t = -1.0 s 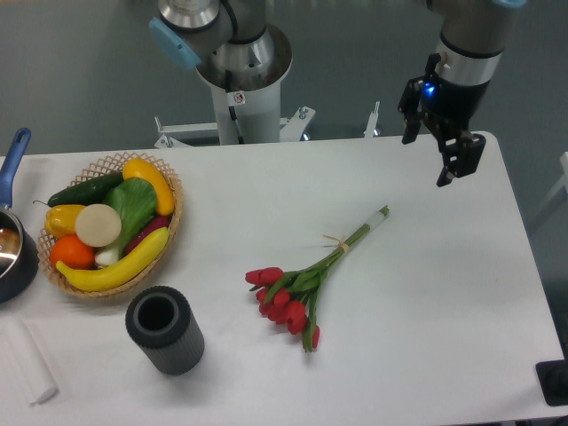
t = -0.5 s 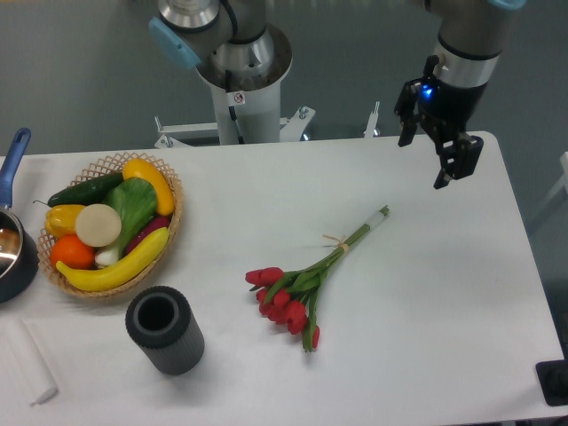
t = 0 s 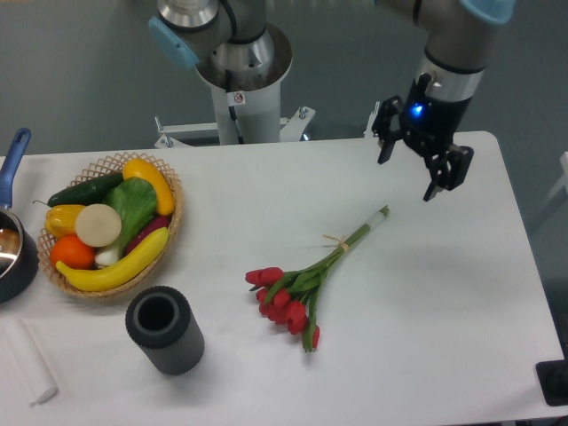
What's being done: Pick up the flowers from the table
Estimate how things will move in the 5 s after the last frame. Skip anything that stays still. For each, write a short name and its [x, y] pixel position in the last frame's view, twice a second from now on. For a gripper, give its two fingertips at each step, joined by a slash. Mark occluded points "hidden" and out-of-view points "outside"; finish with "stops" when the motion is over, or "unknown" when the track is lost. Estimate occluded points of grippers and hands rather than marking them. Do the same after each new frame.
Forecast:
bunch of red tulips: [308, 279] [308, 279] [308, 279] [308, 279] [308, 279] [308, 279] [308, 279] [308, 279] [308, 278] [309, 277] [315, 265]
gripper: [430, 195]/[388, 162] [381, 226]/[340, 194] [359, 252]/[317, 224] [348, 277]/[306, 250] [333, 283]/[297, 253] [332, 287]/[296, 258] [331, 290]/[296, 260] [328, 290]/[293, 261] [322, 288]/[296, 266] [314, 282]/[302, 273] [323, 276]/[313, 269]

